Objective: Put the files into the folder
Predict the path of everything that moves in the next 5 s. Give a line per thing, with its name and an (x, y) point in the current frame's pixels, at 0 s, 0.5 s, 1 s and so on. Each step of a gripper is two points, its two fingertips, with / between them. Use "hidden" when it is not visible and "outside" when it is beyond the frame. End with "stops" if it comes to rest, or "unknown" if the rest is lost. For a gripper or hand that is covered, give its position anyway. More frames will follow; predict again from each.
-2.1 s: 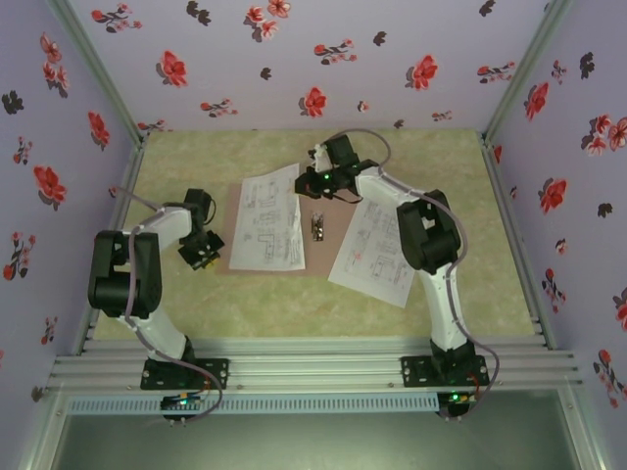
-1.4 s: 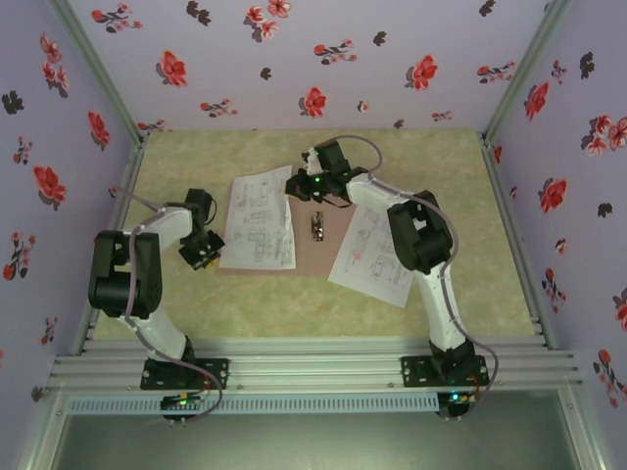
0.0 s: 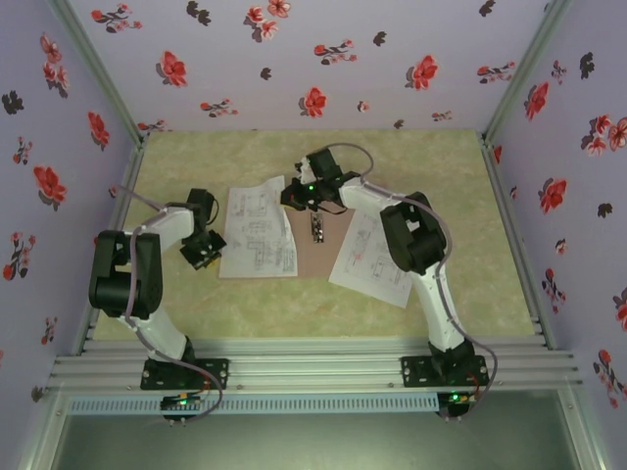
robot's left gripper: (213, 262)/(214, 262) (213, 262)/(214, 261) (220, 251)/(222, 250) (254, 222)/(257, 220) (314, 242)/(315, 242) (310, 254)/(310, 254) stops
robot's right gripper: (279, 205)/(280, 205) (280, 210)/(285, 212) (286, 204)/(303, 210) (318, 199)/(324, 201) (324, 239)/(328, 241) (317, 236)/(322, 239) (316, 243)/(322, 246) (315, 244)/(319, 245) (317, 244)/(318, 244) stops

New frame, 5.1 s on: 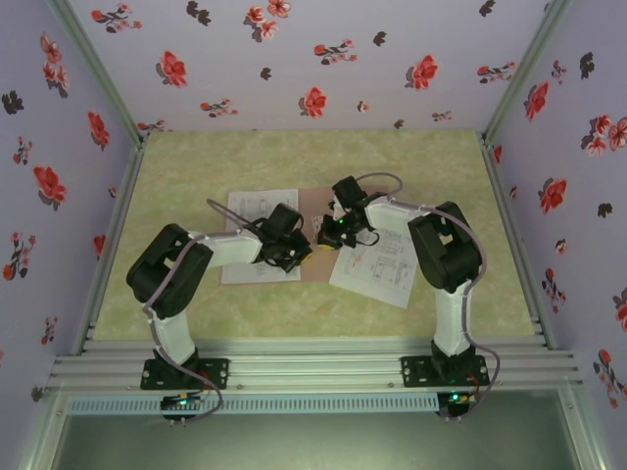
robot's right gripper: (321, 246)/(322, 246) (318, 241)/(326, 244) (313, 242)/(321, 245) (315, 244)/(321, 246) (317, 246)/(318, 246) (319, 246)/(320, 247) (321, 247)/(321, 247) (325, 246)/(325, 246) (327, 248)/(328, 248) (327, 244)/(328, 244) (324, 227)/(328, 229)

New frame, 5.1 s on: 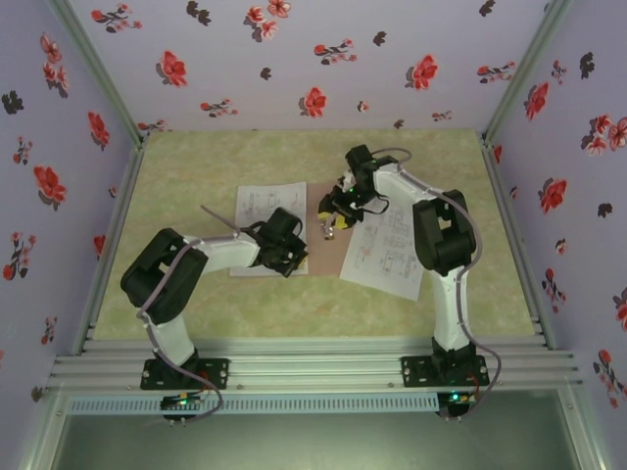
white sheet with red mark: (388, 244) (388, 244) (389, 244) (389, 244) (389, 244) (389, 244) (389, 244) (389, 244) (386, 243) (378, 239) (369, 236)
robot's left gripper: (303, 259)/(303, 259) (309, 245)/(315, 238) (315, 238)/(323, 223) (328, 220)/(332, 204) (320, 230)/(324, 208) (326, 223)/(328, 202) (323, 196)/(326, 176) (315, 203)/(318, 193) (325, 235)/(327, 232) (321, 246)/(322, 245) (318, 248)/(319, 246)
robot's right gripper: (320, 218)/(332, 226) (336, 187)/(349, 198) (358, 200)/(370, 214) (351, 214)/(363, 227) (351, 217)/(364, 229) (350, 221)/(363, 233) (348, 221)/(362, 232) (372, 218)/(378, 223) (374, 221)/(379, 225) (361, 218)/(367, 221) (352, 217)/(357, 220)

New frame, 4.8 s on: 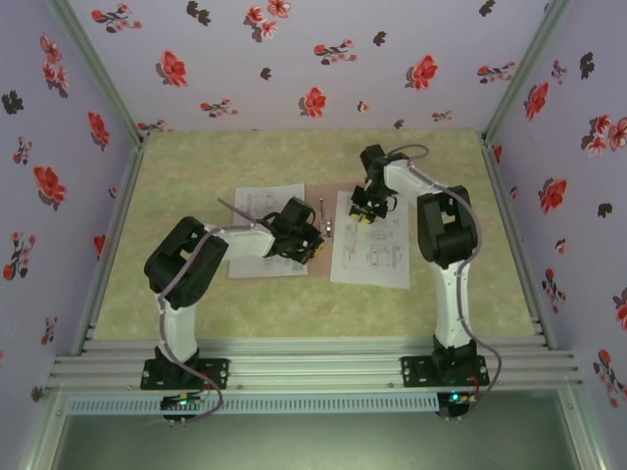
robot's left gripper: (319, 247)/(320, 246) (318, 248)/(319, 247) (317, 249)/(318, 248) (316, 249)/(317, 248) (316, 249)/(317, 248) (316, 249)/(316, 249) (316, 249)/(316, 249) (316, 249)/(316, 249) (310, 250)/(314, 246) (311, 254)/(312, 254) (312, 259)/(313, 259)
robot's right gripper: (354, 219)/(360, 221) (347, 213)/(352, 215) (340, 214)/(346, 216) (337, 204)/(347, 207) (367, 200)/(379, 204) (367, 202)/(379, 207) (356, 200)/(369, 204) (354, 200)/(366, 204) (334, 175)/(345, 182) (333, 186)/(338, 197) (319, 186)/(322, 197)

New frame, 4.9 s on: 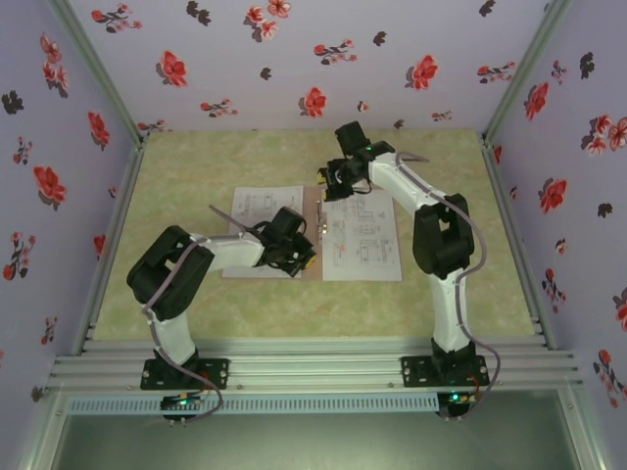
robot's right gripper: (321, 185)/(323, 196) (319, 198)/(321, 207) (319, 200)/(320, 208) (318, 201)/(319, 210) (316, 203)/(317, 212) (322, 220)/(324, 229) (316, 211)/(319, 221) (318, 221)/(322, 232) (316, 223)/(319, 230) (320, 229)/(323, 237) (318, 227)/(320, 231)

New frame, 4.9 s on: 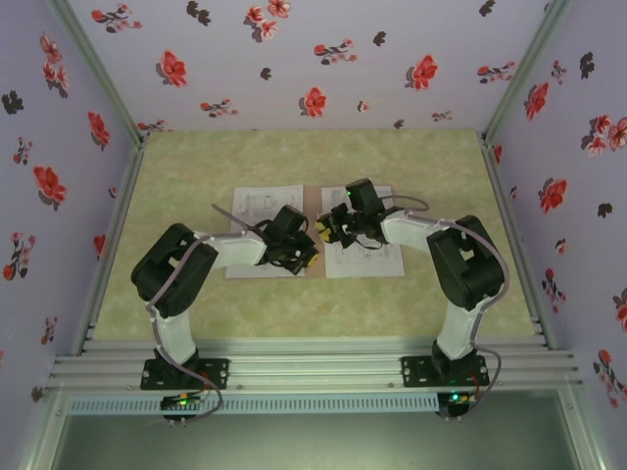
robot's right gripper: (318, 227)/(320, 233) (318, 224)/(321, 230) (319, 222)/(321, 228) (320, 226)/(323, 233) (319, 224)/(320, 227) (320, 228)/(320, 228) (327, 236)/(327, 236) (333, 246)/(334, 247) (325, 217)/(327, 221) (337, 212)/(344, 227) (340, 220)/(348, 242)

